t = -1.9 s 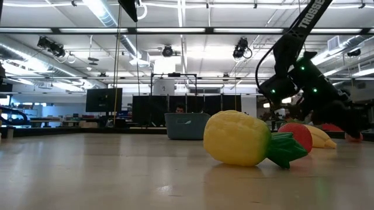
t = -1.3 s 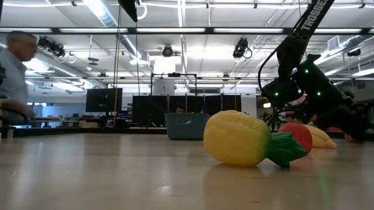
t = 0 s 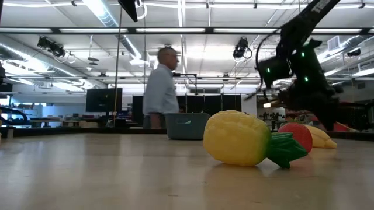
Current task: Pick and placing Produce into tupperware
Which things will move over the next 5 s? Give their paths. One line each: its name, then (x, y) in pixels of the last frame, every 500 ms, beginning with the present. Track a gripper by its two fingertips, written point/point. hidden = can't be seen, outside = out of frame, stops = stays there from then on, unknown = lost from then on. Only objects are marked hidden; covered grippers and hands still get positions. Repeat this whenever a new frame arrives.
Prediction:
small pink toy fruit: (329, 125) (257, 63) (213, 73) (196, 103) hidden hidden hidden hidden hidden hidden hidden
robot's left gripper: (136, 22)/(136, 20) (136, 22)/(136, 20) (136, 22)/(136, 20) (136, 22)/(136, 20) (136, 22)/(136, 20) (132, 28)/(132, 23) (69, 72)/(66, 70) (10, 75)/outside (12, 86)/outside outside outside
robot's right gripper: (330, 130)/(332, 129) (254, 65)/(257, 67) (195, 81)/(197, 83) (193, 103)/(196, 105) (191, 99)/(197, 103) (206, 36)/(210, 44) (237, 35)/(240, 41) (239, 43)/(244, 47) stops

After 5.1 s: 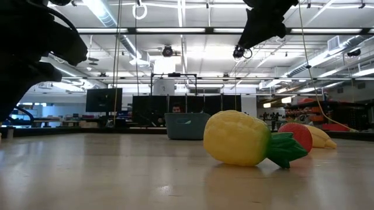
small pink toy fruit: hidden hidden hidden (2, 139) (2, 139) (4, 139) (31, 128) (144, 83) (186, 78) hidden hidden
robot's left gripper: outside outside outside (6, 141)/outside (9, 141)/outside (7, 140)/outside (17, 139)/(14, 139) (156, 75)/(156, 76) (188, 88)/(188, 88) (186, 119)/(187, 121) (186, 114)/(185, 118)

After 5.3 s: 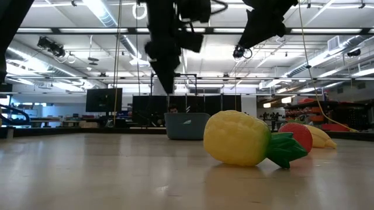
robot's left gripper: (172, 94)/(170, 94) (67, 51)/(53, 38) (18, 62)/outside (19, 64)/outside outside outside outside outside outside outside outside
robot's right gripper: (240, 44)/(245, 48) (242, 48)/(248, 51) (256, 76)/(262, 78) (254, 69)/(260, 74) (299, 81)/(308, 86) (311, 79)/(320, 85) (290, 80)/(299, 84) (294, 78)/(309, 86) (299, 110)/(318, 113) (294, 128)/(315, 130) (292, 132)/(312, 133)

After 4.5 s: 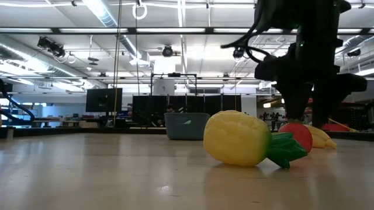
yellow toy banana bunch: (313, 136) (312, 136) (292, 119) (259, 91) (225, 63) (199, 78) (183, 88) (189, 96) (186, 110) (188, 120) (188, 120)
robot's right gripper: (294, 128)/(315, 130) (292, 132)/(312, 133) (292, 140)/(308, 139) (286, 132)/(295, 132) (220, 56)/(227, 64) (193, 75)/(198, 80) (179, 87)/(185, 89) (183, 98)/(188, 100) (183, 111)/(187, 111) (183, 73)/(191, 77) outside

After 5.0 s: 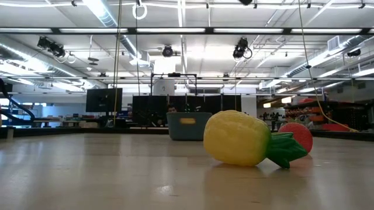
red toy apple: hidden hidden hidden hidden hidden hidden hidden hidden (150, 57) (191, 90) hidden
robot's left gripper: outside outside outside outside outside outside outside outside (166, 54)/(166, 55) (198, 89)/(201, 93) (195, 108)/(201, 111)
robot's right gripper: outside outside outside outside outside outside outside outside outside outside/(250, 1) outside

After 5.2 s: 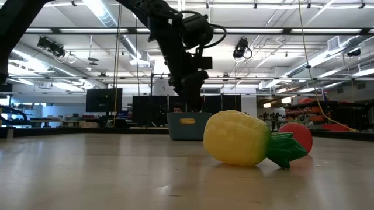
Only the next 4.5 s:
yellow toy pineapple: (249, 140) (249, 140) (249, 140) (249, 140) (249, 140) (255, 139) (242, 113) (224, 82) (208, 77) (198, 104)
robot's left gripper: (195, 109)/(200, 111) (201, 104)/(206, 106) (219, 49)/(218, 39) (218, 68)/(205, 51) (230, 106)/(225, 101) (234, 137)/(231, 138) (243, 133)/(243, 135) (239, 93)/(240, 93) (195, 65)/(196, 68) (193, 106)/(195, 110)
robot's right gripper: outside outside (271, 0)/(270, 7) (288, 51)/(287, 54) stops

